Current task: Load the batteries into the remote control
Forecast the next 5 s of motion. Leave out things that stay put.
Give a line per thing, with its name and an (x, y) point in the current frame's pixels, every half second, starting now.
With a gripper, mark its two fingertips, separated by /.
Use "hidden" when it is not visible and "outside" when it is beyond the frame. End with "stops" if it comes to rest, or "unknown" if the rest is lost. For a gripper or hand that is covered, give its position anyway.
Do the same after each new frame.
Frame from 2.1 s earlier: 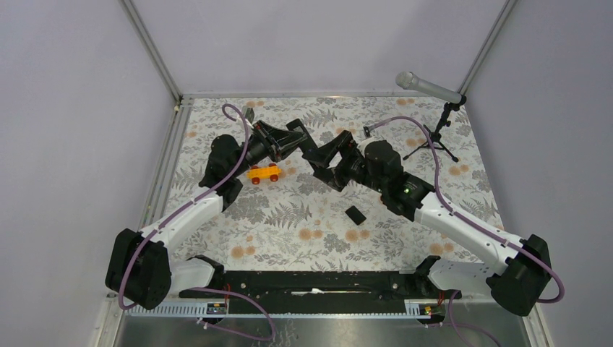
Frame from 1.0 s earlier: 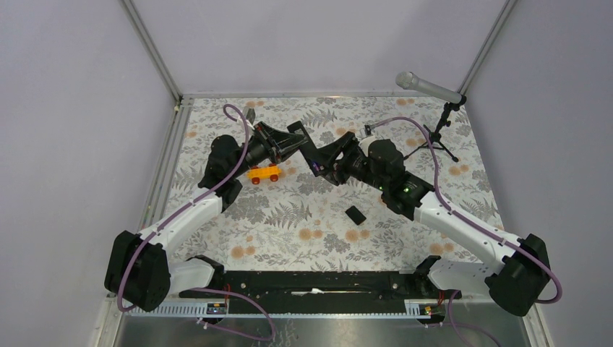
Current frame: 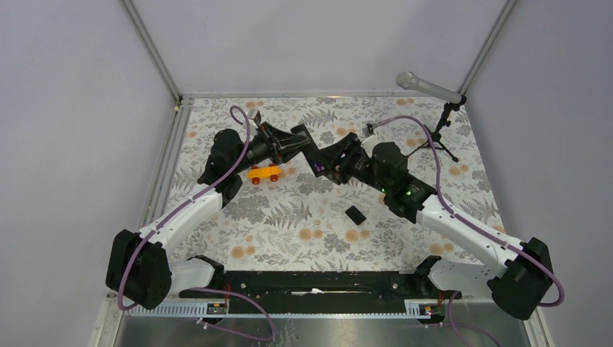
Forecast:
black remote control: (310, 150) (306, 148) (298, 148) (284, 154) (278, 163) (277, 163) (279, 165) (288, 172) (302, 178) stops
small black battery cover: (355, 215) (355, 215) (355, 215) (355, 215) (355, 215) (355, 215) (352, 211) (337, 199) (318, 192) (310, 190) (310, 190)
robot's left gripper: (308, 140)/(308, 137) (308, 138)/(308, 135) (300, 137)/(300, 135) (283, 144)/(284, 142) (276, 155)/(277, 153) (276, 155)/(277, 153) (275, 154)/(276, 152) (289, 168)/(291, 167) (300, 168)/(302, 167) stops
robot's right gripper: (308, 155)/(313, 164) (308, 153)/(317, 166) (306, 147)/(318, 157) (327, 168)/(352, 162) (350, 219)/(370, 205) (354, 223)/(365, 213) (356, 221)/(362, 215) (333, 200)/(341, 196) (315, 199)/(323, 195) stops

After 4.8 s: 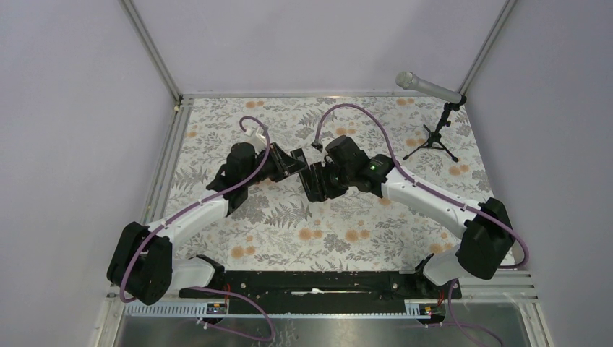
black remote control: (305, 174) (306, 175) (306, 176) (306, 176) (305, 176) (304, 174) (305, 173) (305, 170) (304, 164) (301, 155) (300, 147)
small black battery cover: (310, 190) (310, 190) (310, 191) (310, 191) (310, 191) (309, 189) (312, 187) (312, 185) (312, 178) (311, 167) (310, 158)
robot's left gripper: (304, 165)/(306, 164) (305, 166)/(307, 165) (305, 168)/(307, 167) (305, 168)/(307, 167) (304, 167)/(306, 166) (304, 167)/(306, 166) (303, 164)/(305, 162) (304, 163)/(305, 161) (301, 156)/(302, 153) (301, 146)/(301, 143) (297, 139)/(297, 136)
robot's right gripper: (311, 198)/(320, 195) (310, 197)/(319, 193) (309, 198)/(318, 195) (309, 199)/(317, 195) (308, 197)/(317, 194) (308, 197)/(318, 193) (306, 191)/(318, 186) (300, 184)/(321, 176) (303, 167)/(327, 164) (305, 163)/(322, 169) (303, 153)/(313, 159)

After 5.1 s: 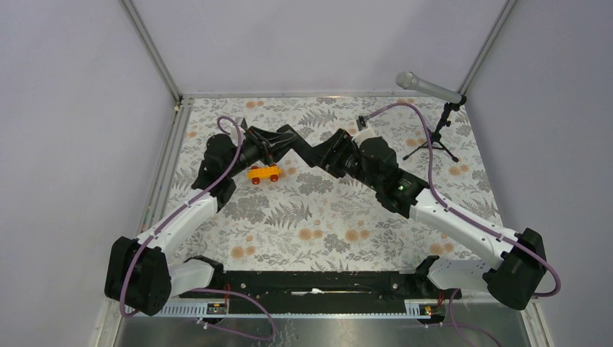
black remote control: (300, 146) (303, 147) (301, 143) (307, 147) (307, 155) (306, 163) (318, 174) (354, 190) (366, 198) (361, 199) (361, 199)
small black battery cover: (310, 157) (312, 157) (312, 153) (317, 160) (314, 172) (310, 182) (306, 188) hidden hidden hidden hidden
robot's left gripper: (297, 138)/(297, 135) (302, 140)/(302, 137) (300, 136)/(299, 133) (304, 137)/(303, 134) (309, 159)/(309, 158) (310, 161)/(310, 161) (302, 155)/(308, 149) (252, 164)/(275, 155) (231, 171)/(259, 162) (221, 172)/(251, 165) (188, 177)/(220, 170)
robot's right gripper: (303, 151)/(312, 157) (302, 143)/(308, 148) (300, 137)/(305, 141) (300, 136)/(317, 144) (309, 172)/(318, 165) (306, 184)/(307, 181) (308, 178)/(308, 178) (358, 194)/(359, 194) (374, 205)/(375, 205) (349, 198)/(363, 195) (426, 164)/(458, 173)

